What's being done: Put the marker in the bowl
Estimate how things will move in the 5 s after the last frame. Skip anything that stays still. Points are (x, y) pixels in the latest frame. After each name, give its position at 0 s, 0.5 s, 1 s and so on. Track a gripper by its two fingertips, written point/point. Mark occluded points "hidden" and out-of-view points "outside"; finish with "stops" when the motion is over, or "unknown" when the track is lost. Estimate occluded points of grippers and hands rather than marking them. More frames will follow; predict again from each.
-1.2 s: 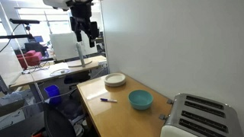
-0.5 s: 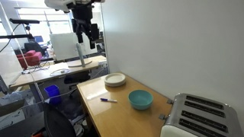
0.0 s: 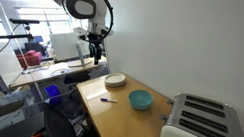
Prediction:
gripper: (97, 64)/(92, 58) (104, 78)/(103, 71) (105, 84)/(104, 77) (106, 90)/(108, 84) (105, 98)/(107, 91) (103, 103)/(106, 96) (104, 100)/(104, 98) (106, 97)/(107, 96) (107, 99)/(108, 94) (110, 101)/(112, 94) (110, 101)/(111, 98)

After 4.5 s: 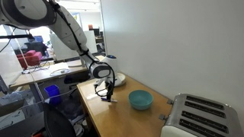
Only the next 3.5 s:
white marker with blue cap: (109, 100) (109, 100) (113, 97) (119, 94) (125, 90) (131, 94) (137, 98) (141, 101)
gripper: (110, 101)/(112, 94) (111, 101)/(111, 99) (111, 99)/(112, 98) (116, 92)/(116, 91) (127, 91)/(127, 90) (135, 90)/(135, 89) (141, 92)/(141, 90) (142, 88)/(140, 82)

